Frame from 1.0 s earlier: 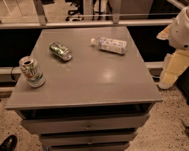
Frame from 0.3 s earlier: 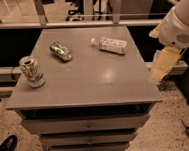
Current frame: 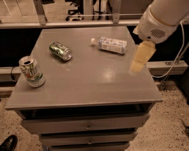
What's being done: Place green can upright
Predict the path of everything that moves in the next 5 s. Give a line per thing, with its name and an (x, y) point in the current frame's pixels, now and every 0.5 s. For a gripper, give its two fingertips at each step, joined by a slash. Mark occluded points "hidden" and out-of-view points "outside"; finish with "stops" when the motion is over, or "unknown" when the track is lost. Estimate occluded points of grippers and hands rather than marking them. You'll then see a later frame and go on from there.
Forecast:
green can: (61, 51) (61, 51) (61, 51) (61, 51) (61, 51) (61, 51) (61, 51) (62, 49) (64, 47) (65, 40) (65, 32)
robot gripper: (132, 74)/(133, 32) (100, 62)/(107, 31) (76, 58)/(86, 31) (64, 57)/(76, 32) (56, 56)/(71, 34) (51, 57)/(70, 35) (46, 58)/(69, 37) (51, 55)/(68, 39) (56, 52)/(67, 41) (57, 43)/(64, 33) (57, 33)/(61, 26)

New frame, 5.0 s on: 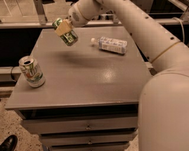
green can: (65, 32) (70, 29) (75, 26) (75, 27) (84, 36) (94, 47) (98, 54) (103, 61) (109, 64) (112, 63) (112, 64)
robot gripper: (57, 33)/(61, 26) (62, 29)/(65, 23) (67, 25)/(69, 20) (68, 27)/(70, 21) (77, 37)/(79, 29) (87, 48)/(89, 39) (92, 56)/(94, 46) (98, 63)/(100, 52) (105, 68)/(106, 55) (108, 69)/(110, 53) (113, 74)/(113, 51)

